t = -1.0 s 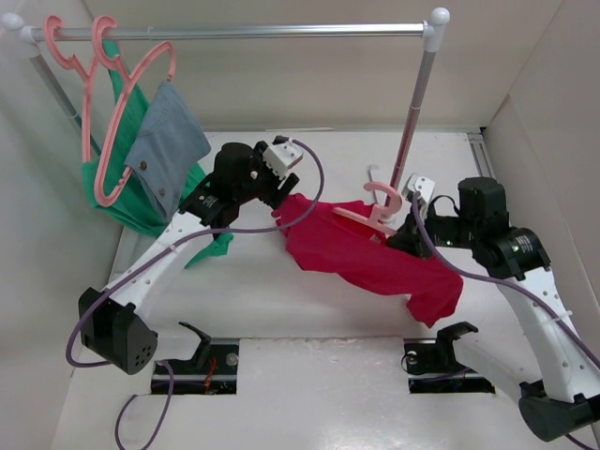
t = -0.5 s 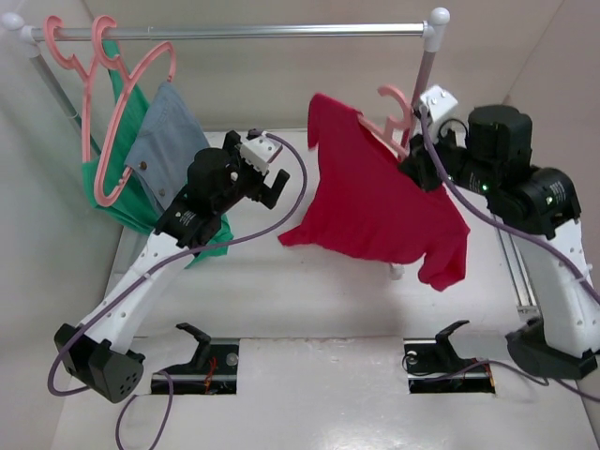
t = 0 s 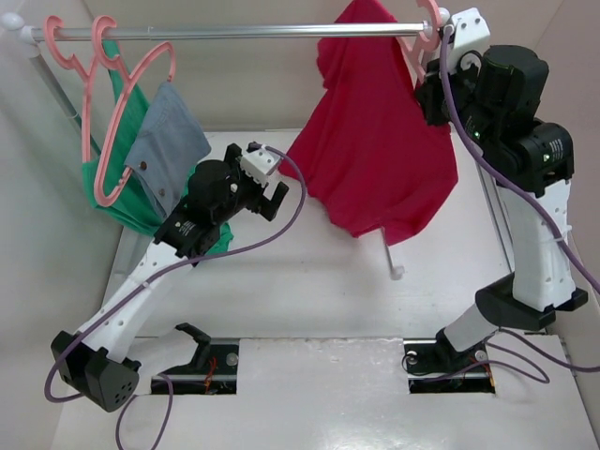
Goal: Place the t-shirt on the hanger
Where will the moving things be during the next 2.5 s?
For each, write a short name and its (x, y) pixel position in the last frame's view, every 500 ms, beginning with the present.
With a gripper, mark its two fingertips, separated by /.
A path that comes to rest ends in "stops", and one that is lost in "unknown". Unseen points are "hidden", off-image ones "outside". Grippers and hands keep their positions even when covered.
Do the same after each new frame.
red t-shirt: (373, 127) (378, 126) (374, 123) (386, 142) stops
pink plastic hanger: (414, 54) (395, 53) (391, 62) (398, 71) stops
robot's left gripper: (254, 166)/(285, 192) (256, 170)/(286, 196) (256, 176)/(286, 203) (257, 184)/(287, 210) (247, 225)/(277, 242) (242, 233)/(272, 249)
robot's right gripper: (419, 88)/(420, 88) (395, 84)/(396, 84) (374, 115)/(411, 98) (471, 144)/(524, 131) (447, 252)/(478, 265) (419, 260)/(446, 276)

